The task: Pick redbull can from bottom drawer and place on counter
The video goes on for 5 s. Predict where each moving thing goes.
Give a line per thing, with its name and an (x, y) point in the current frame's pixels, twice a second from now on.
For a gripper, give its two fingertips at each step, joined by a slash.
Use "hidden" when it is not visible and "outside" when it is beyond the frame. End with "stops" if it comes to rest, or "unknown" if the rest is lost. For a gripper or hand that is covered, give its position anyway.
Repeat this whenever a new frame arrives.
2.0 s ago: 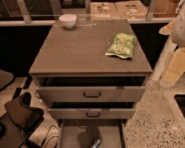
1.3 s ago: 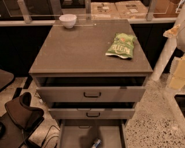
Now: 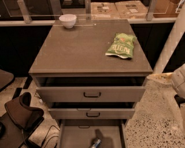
robot gripper: (147, 77)/(184, 130) (146, 77)/(184, 130) (143, 83)/(182, 134) (138, 91)/(178, 140) (129, 106)/(168, 147) (121, 112)/(157, 147) (116, 111)/(151, 145) (116, 110)/(150, 144) (113, 113)/(145, 145) (110, 121)/(140, 147) (107, 125)/(134, 147)

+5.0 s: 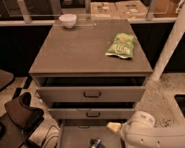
robot gripper: (107, 125)/(134, 147) (104, 127)/(129, 147) (99, 130)/(122, 147) (95, 133)/(116, 147) (93, 135)/(114, 147) (91, 135)/(111, 147) (89, 136)/(108, 147) (89, 136)/(107, 147) (88, 137)/(107, 147) (86, 139)/(107, 147) (85, 140)/(107, 147)

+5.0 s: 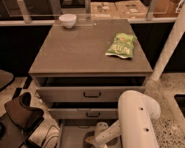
blue and silver Red Bull can: (95, 145) (95, 145) hidden hidden hidden hidden hidden hidden (93, 143) (94, 141) (95, 140)
robot gripper: (85, 140)/(107, 147) (84, 142)/(105, 147) (83, 143)/(104, 147) (85, 145)/(101, 147) (88, 147)/(97, 147) (88, 147)/(97, 147) (88, 147)/(97, 147) (88, 146)/(97, 147) (87, 145)/(96, 147) (87, 143)/(96, 147) (88, 142)/(95, 146)

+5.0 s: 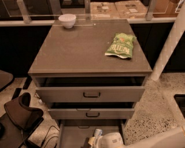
blue and silver Red Bull can: (95, 140) (100, 140) (100, 140) (99, 139) (96, 136) (95, 130) (94, 125) (92, 117) (88, 110) (80, 103) (74, 91)
robot gripper: (88, 142)/(95, 146) (93, 141)/(98, 146) (92, 141)/(97, 146) (92, 140)/(96, 144) (89, 136)/(93, 140) (87, 131)/(91, 136) (86, 125)/(89, 130) (84, 118)/(87, 123) (79, 112)/(83, 116) (72, 104)/(75, 109) (65, 93)/(69, 98)

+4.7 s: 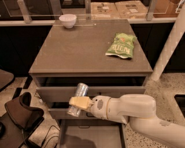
blue and silver Red Bull can: (78, 100) (72, 87) (69, 70) (71, 54) (70, 40) (58, 43) (48, 47) (40, 51) (40, 51) (50, 48) (57, 44)
robot gripper: (69, 101)/(73, 106) (62, 89)/(67, 94) (59, 72)/(65, 77) (61, 56)/(68, 62) (60, 42)/(70, 49) (49, 45)/(62, 49) (38, 49)/(53, 52) (29, 53)/(46, 56) (30, 52)/(47, 56) (40, 48)/(55, 52) (48, 45)/(62, 48)

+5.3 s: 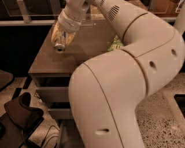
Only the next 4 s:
blue and silver Red Bull can: (61, 42) (65, 42) (69, 41) (70, 46) (70, 50) (68, 52) (68, 52) stops
robot gripper: (52, 42)/(67, 45) (57, 43)/(71, 45) (61, 43)/(75, 45) (63, 47)/(76, 49) (63, 51)/(75, 53) (61, 53)/(74, 55) (60, 53)/(73, 55) (59, 53)/(73, 55) (58, 53)/(72, 55)

